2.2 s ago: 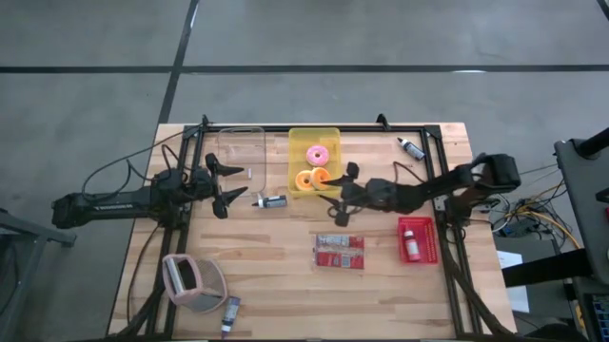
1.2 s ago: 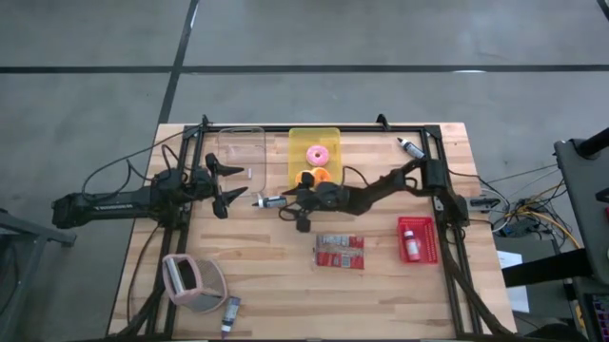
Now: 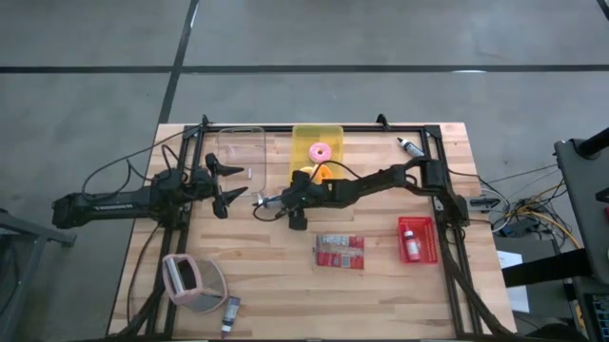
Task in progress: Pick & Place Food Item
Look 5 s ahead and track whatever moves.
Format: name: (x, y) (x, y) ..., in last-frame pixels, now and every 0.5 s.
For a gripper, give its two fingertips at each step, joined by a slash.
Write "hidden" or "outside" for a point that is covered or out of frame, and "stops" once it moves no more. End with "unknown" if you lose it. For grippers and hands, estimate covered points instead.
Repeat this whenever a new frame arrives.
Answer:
yellow plastic tray: (318, 159) (318, 159) (316, 163) (315, 163) (315, 163) (315, 163) (314, 164) (315, 165) (323, 171) stops
robot's right gripper: (282, 207)/(283, 195) (283, 212)/(284, 199) (284, 218)/(284, 205) (282, 218)/(284, 206) (283, 219)/(284, 207) (283, 217)/(284, 209) (283, 217)/(284, 209) (284, 218)/(285, 210) (291, 224)/(292, 216) (283, 214)/(284, 206) (320, 216)/(323, 209)

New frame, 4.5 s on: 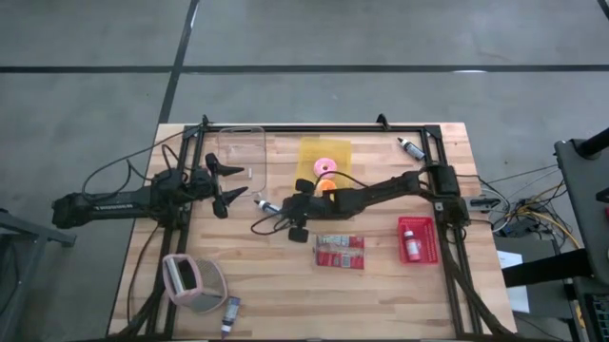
yellow plastic tray: (323, 172) (323, 172) (322, 168) (321, 164) (320, 157) stops
robot's right gripper: (283, 214)/(284, 206) (320, 216)/(323, 209) (327, 219)/(331, 213) (328, 202)/(333, 197) (320, 202)/(325, 196) (303, 211)/(307, 204) (296, 219)/(300, 212) (291, 216)/(295, 209) (283, 220)/(286, 211) (279, 221)/(286, 206) (278, 217)/(285, 203)

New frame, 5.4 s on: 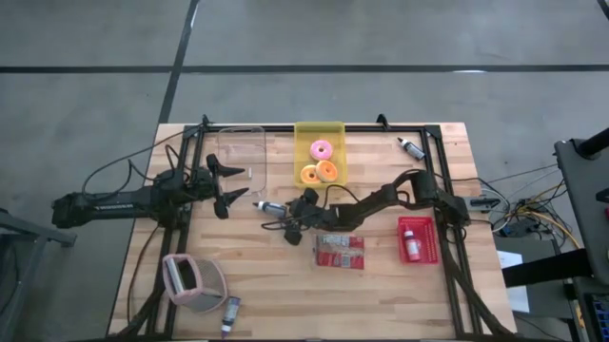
dark blue squeeze bottle: (271, 209) (271, 208) (272, 208) (278, 210) (294, 208) (313, 204) (346, 215) (378, 226) (400, 237) (411, 241) (418, 238)
robot's right gripper: (279, 217)/(285, 203) (280, 214)/(285, 205) (280, 213)/(284, 205) (285, 215)/(289, 207) (305, 213)/(310, 205) (321, 211)/(327, 203) (345, 219)/(353, 214) (378, 233)/(388, 230) (409, 254)/(420, 252) (416, 256)/(426, 254) (422, 245)/(433, 244)

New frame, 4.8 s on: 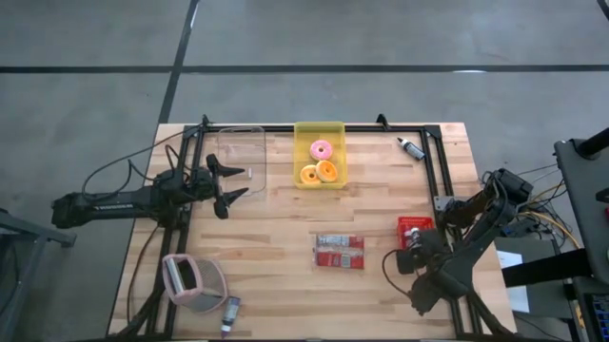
robot's right gripper: (421, 249)/(432, 247) (422, 244)/(433, 243) (419, 248)/(431, 246) (417, 250)/(431, 247) (409, 247)/(423, 244) (374, 229)/(386, 222) (326, 213)/(333, 200) (310, 201)/(312, 188) (323, 181)/(327, 169) (328, 181)/(332, 168) (325, 184)/(329, 171)

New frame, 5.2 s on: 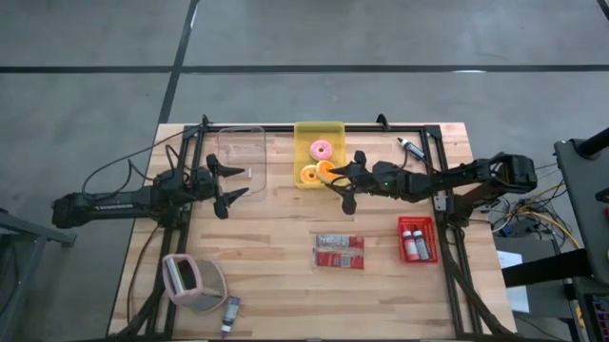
robot's left gripper: (245, 171)/(249, 188) (243, 167)/(246, 183) (228, 150)/(237, 156) (191, 155)/(204, 149) (186, 173)/(201, 165) (197, 185)/(212, 178) (198, 184)/(213, 177) (193, 179)/(208, 172) (198, 183)/(212, 176) (205, 190)/(216, 183) (206, 190)/(213, 185)

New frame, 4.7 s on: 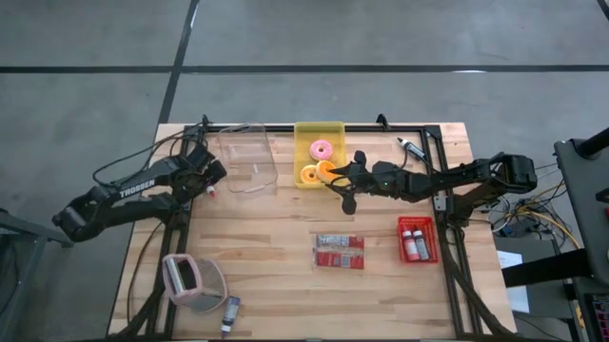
red squeeze bottle: (207, 181) (207, 181) (209, 172) (221, 149) (264, 147) (275, 161) (286, 174) (296, 186) stops
robot's left gripper: (205, 190)/(215, 184) (206, 190)/(213, 185) (209, 179)/(216, 176) (221, 152)/(229, 151) (266, 153)/(270, 161) (290, 179)/(292, 188) (296, 185)/(297, 195) stops

